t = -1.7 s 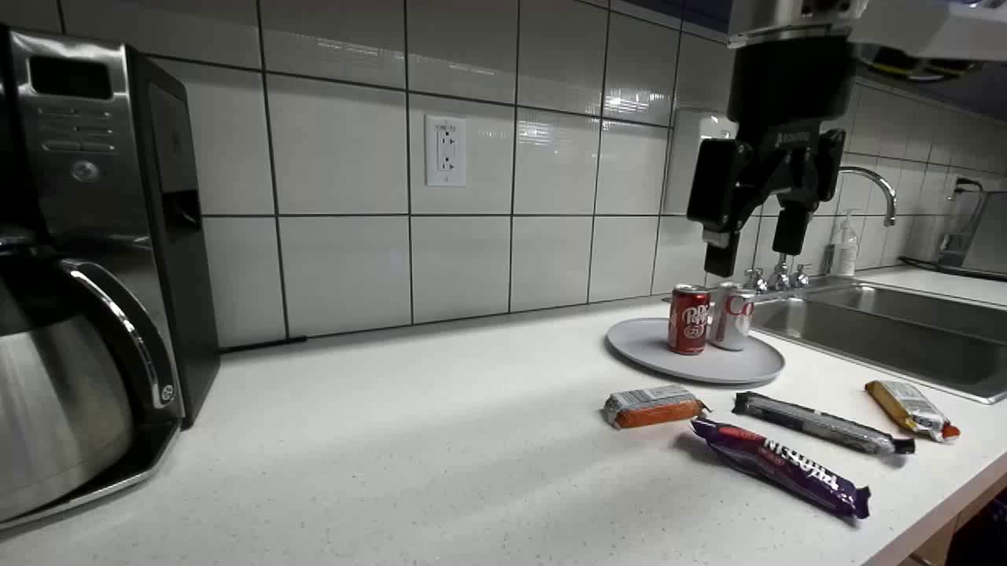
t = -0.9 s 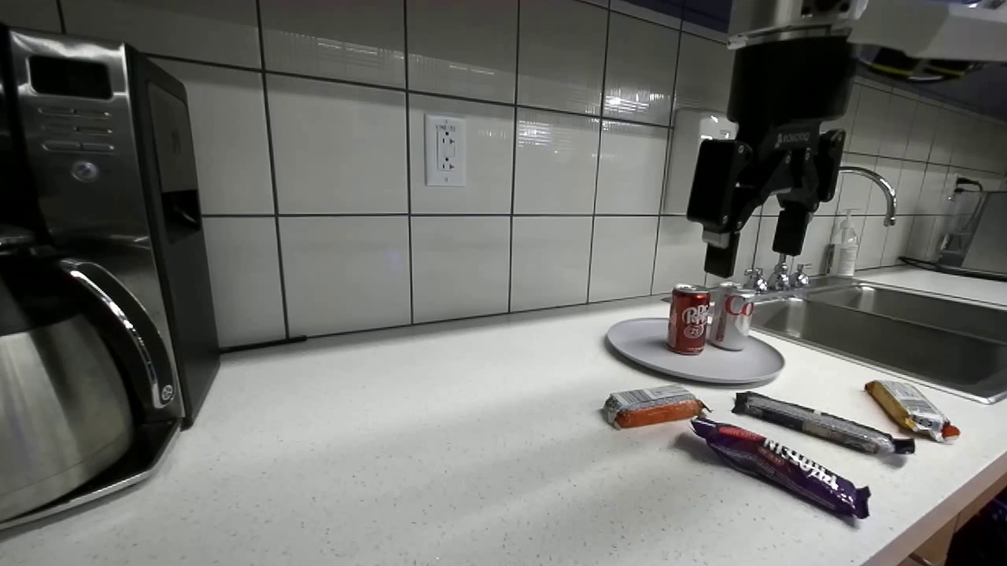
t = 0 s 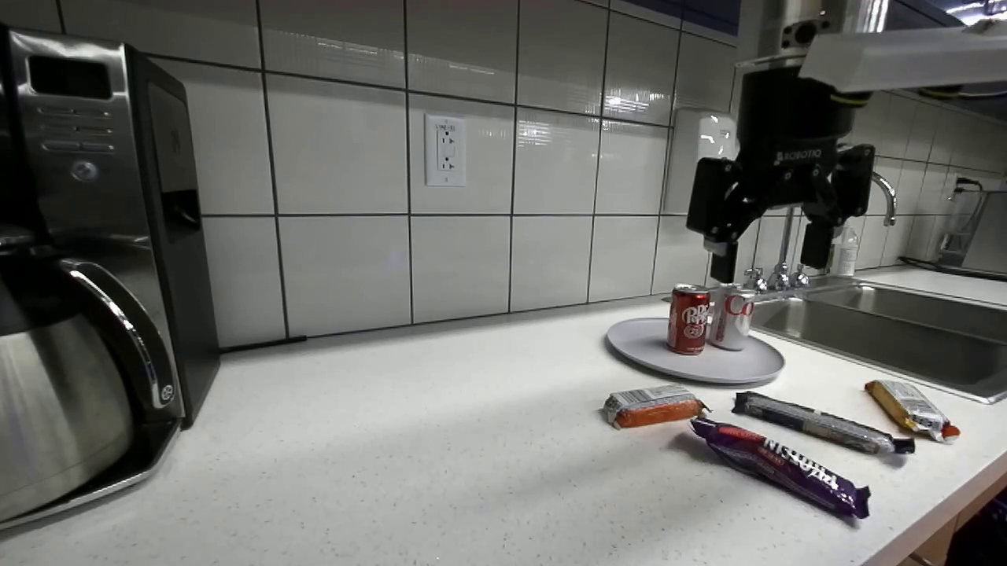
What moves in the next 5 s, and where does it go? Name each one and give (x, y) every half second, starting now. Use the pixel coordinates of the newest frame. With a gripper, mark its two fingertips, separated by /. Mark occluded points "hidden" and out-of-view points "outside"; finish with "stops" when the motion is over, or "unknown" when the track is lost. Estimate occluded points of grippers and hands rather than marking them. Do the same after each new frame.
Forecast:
gripper: (805, 264)/(726, 280) (827, 277)/(733, 283) (818, 274)/(722, 271) (810, 268)/(723, 262) (799, 270)/(724, 263) (792, 270)/(726, 260) (785, 269)/(726, 257) (774, 280)/(720, 268) (772, 280)/(718, 267) (772, 287)/(719, 274) (761, 298)/(711, 283)

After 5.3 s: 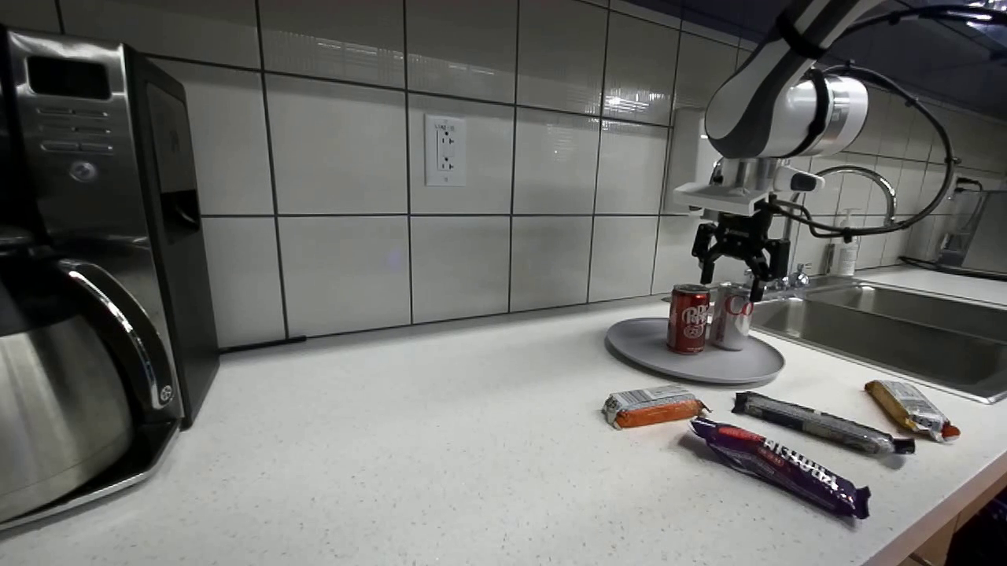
silver Diet Coke can: (730, 316) (730, 316) (728, 316) (725, 314) (731, 311) (746, 298) (765, 292) (791, 303) (802, 314) (808, 324) (810, 328)
gripper: (755, 301)/(707, 285) (758, 308)/(710, 292) (756, 309)/(710, 293) (747, 311)/(716, 300) (755, 309)/(723, 299) (768, 294)/(735, 284) (789, 286)/(755, 277) (817, 297)/(781, 289) (830, 309)/(791, 301) (833, 316)/(794, 308) (836, 321)/(796, 313)

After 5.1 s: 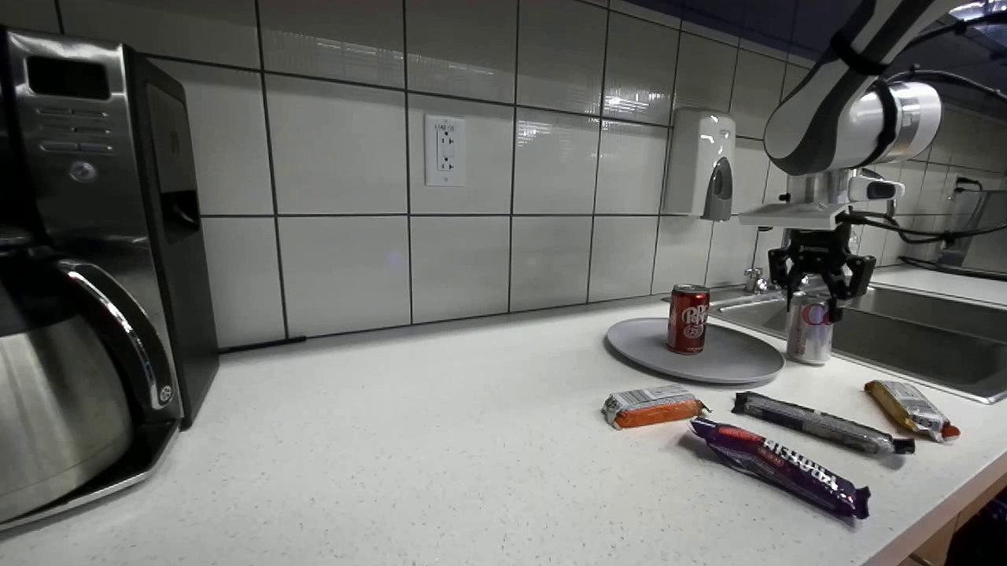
red Dr Pepper can: (688, 319) (688, 319) (688, 319) (688, 319) (688, 319) (688, 319) (688, 319) (688, 319) (683, 318) (679, 318) (663, 311)
gripper: (836, 321)/(796, 313) (845, 312)/(787, 301) (838, 291)/(780, 279) (812, 286)/(755, 274) (779, 291)/(724, 278) (742, 301)/(691, 286) (721, 308)/(673, 292) (711, 309)/(663, 293) (705, 315)/(667, 302) (701, 315)/(668, 304) (686, 311)/(654, 300)

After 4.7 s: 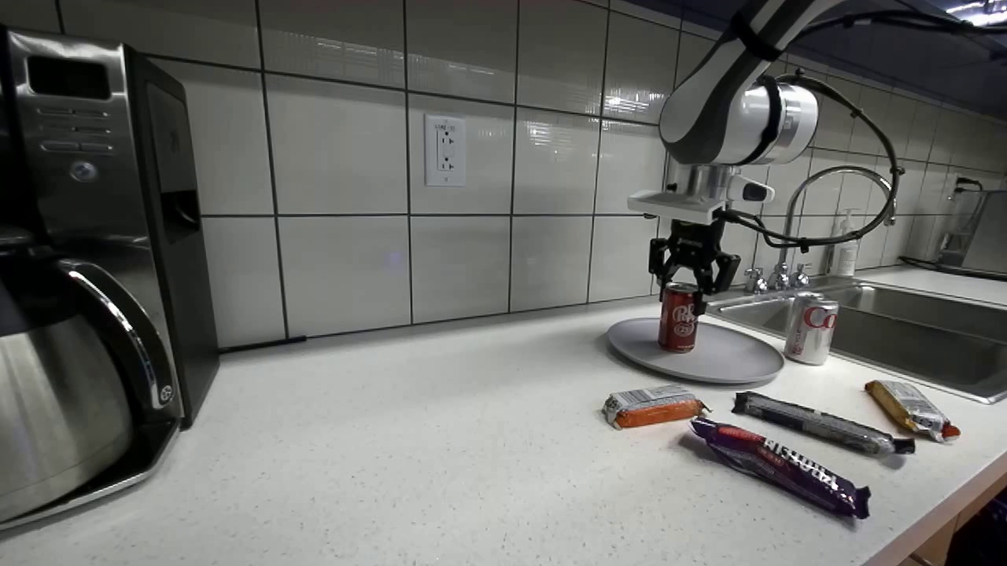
red Dr Pepper can: (678, 318) (656, 308) (634, 299) (612, 293) (592, 292) (577, 304) (574, 318) stops
gripper: (699, 315)/(666, 304) (677, 307)/(645, 296) (654, 297)/(622, 285) (632, 287)/(600, 276) (610, 289)/(578, 278) (597, 301)/(564, 290) (594, 316)/(561, 305) (598, 317)/(557, 304) (604, 306)/(554, 292) stops

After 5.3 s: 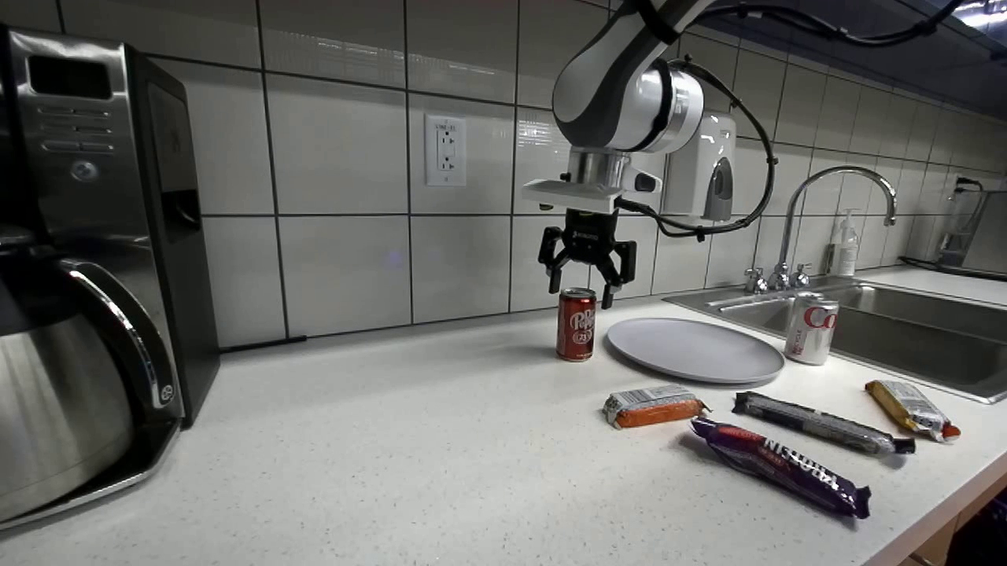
gripper: (605, 308)/(555, 294) (596, 297)/(548, 281) (585, 281)/(536, 264) (594, 270)/(541, 255) (613, 274)/(557, 259) (626, 295)/(566, 281) (630, 295)/(569, 281) (635, 303)/(573, 289) (650, 321)/(587, 306) (670, 349)/(604, 332) (681, 369)/(615, 349)

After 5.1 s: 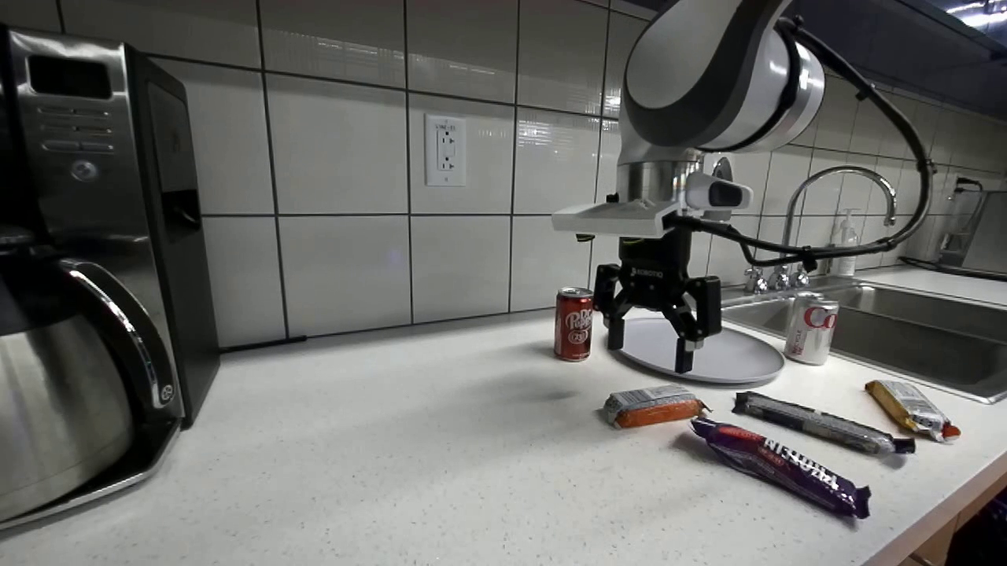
orange and silver snack bar: (653, 407) (653, 407) (653, 407) (653, 408) (653, 409) (648, 396) (644, 355) (652, 321) (662, 310) stops
gripper: (682, 371)/(616, 350) (686, 383)/(622, 361) (689, 404)/(625, 380) (690, 411)/(626, 387) (669, 412)/(639, 399) (665, 406)/(637, 394) (657, 360)/(630, 349) (666, 325)/(642, 315) (676, 312)/(654, 302) stops

